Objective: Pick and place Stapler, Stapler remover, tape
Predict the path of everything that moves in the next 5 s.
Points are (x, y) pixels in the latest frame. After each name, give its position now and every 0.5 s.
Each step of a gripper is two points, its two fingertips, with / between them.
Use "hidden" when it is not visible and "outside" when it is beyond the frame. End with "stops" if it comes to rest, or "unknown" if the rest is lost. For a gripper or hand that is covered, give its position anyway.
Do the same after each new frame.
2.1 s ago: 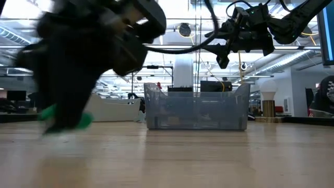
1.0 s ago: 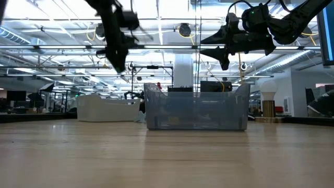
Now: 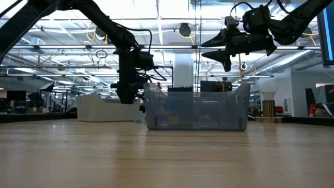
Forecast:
robot's left gripper: (127, 109)/(129, 109) (126, 108)/(131, 109) (132, 78)/(138, 77) (131, 42)/(137, 38) (131, 39)/(137, 34) (132, 39)/(137, 34) (132, 39)/(137, 34) (133, 38)/(138, 32) stops
robot's right gripper: (201, 46)/(202, 54) (201, 41)/(201, 49) (188, 48)/(190, 54) (175, 79)/(178, 83) (169, 79)/(174, 85) (166, 98)/(173, 104) (167, 99)/(174, 105) (171, 101)/(178, 106) (172, 101)/(178, 106) (170, 110)/(176, 116) (177, 115)/(182, 118)

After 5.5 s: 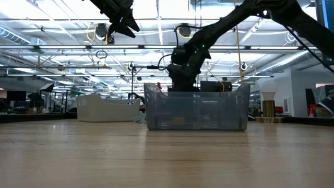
small yellow staple remover: (177, 121) (176, 121) (176, 121) hidden hidden hidden (170, 19) (170, 16) (170, 16) (161, 31) hidden
robot's left gripper: (136, 37)/(140, 31) (136, 37)/(140, 31) (136, 36)/(140, 31) (136, 37)/(140, 31) (139, 36)/(142, 30) (147, 42)/(150, 34) (166, 18)/(167, 6) (167, 22)/(169, 11) (172, 18)/(173, 13) (169, 25)/(169, 23) (136, 65)/(137, 64)
robot's right gripper: (174, 98)/(179, 102) (175, 109)/(180, 112) (179, 117)/(184, 120) (181, 119)/(183, 120) (176, 98)/(177, 99) (172, 40)/(172, 43) (171, 17)/(171, 20) (170, 10)/(170, 14) (170, 10)/(169, 13) (173, 13)/(173, 23) (181, 32)/(181, 40)

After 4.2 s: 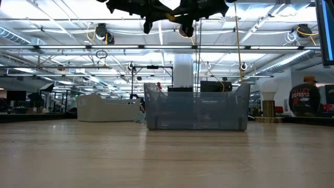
small yellow staple remover: (170, 17) (156, 41) hidden hidden hidden hidden hidden hidden hidden hidden hidden
robot's left gripper: (172, 16)/(172, 14) (159, 40)/(160, 38) (132, 79)/(134, 79) (128, 110)/(130, 110) (126, 111)/(132, 110) (126, 85)/(134, 82) (149, 43)/(155, 36) (161, 29)/(166, 20) (161, 29)/(166, 21) (157, 35)/(162, 28) (166, 23)/(170, 14)
robot's right gripper: (170, 9)/(169, 15) (178, 25)/(179, 35) (181, 32)/(181, 40) (181, 32)/(181, 41) (181, 32)/(181, 41) (186, 62)/(189, 66) (190, 89)/(196, 93) (169, 76)/(175, 82) (180, 75)/(183, 82) (237, 40)/(232, 52) (286, 15)/(274, 31)

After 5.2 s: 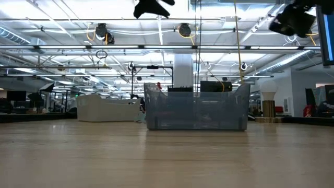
robot's left gripper: (170, 14)/(175, 4) (163, 10)/outside (159, 6)/outside outside outside outside outside outside (186, 6)/outside (200, 6)/outside outside
robot's right gripper: (325, 15)/(303, 36) outside outside outside outside outside (285, 9)/(280, 19) outside outside/(197, 3) stops

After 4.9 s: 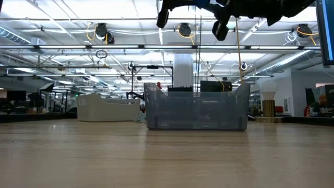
small blue stapler: (201, 2) (194, 15) (149, 64) (123, 92) (127, 101) (128, 103) hidden hidden hidden hidden hidden
robot's left gripper: outside (198, 12)/(200, 7) (151, 65)/(153, 64) (125, 93)/(128, 92) (130, 106)/(133, 106) (129, 107)/(131, 107) (128, 104)/(135, 103) (132, 68)/(138, 64) (130, 58)/(136, 55) (135, 55)/(141, 51) (141, 51)/(146, 47)
robot's right gripper: outside/(197, 5) (199, 7)/(197, 20) (201, 21)/(199, 35) (199, 35)/(200, 47) (201, 41)/(203, 51) (201, 43)/(204, 53) (201, 43)/(203, 52) (191, 77)/(196, 81) (194, 100)/(201, 103) (198, 109)/(205, 112) (198, 110)/(203, 111)

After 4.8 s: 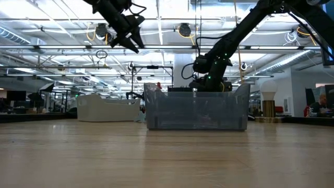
robot's left gripper: (139, 52)/(144, 48) (143, 50)/(148, 46) (144, 49)/(149, 46) (144, 49)/(149, 46) (144, 49)/(149, 46) (144, 49)/(149, 46) (145, 48)/(150, 45) (144, 49)/(149, 45) (146, 46)/(151, 43) stops
robot's right gripper: (199, 110)/(205, 111) (199, 110)/(203, 111) (199, 121)/(204, 123) (203, 121)/(203, 121) (207, 113)/(207, 113) (203, 111)/(204, 112) (201, 105)/(205, 106) (214, 106)/(216, 106) (202, 102)/(206, 104) (203, 113)/(208, 114) (205, 118)/(209, 118)

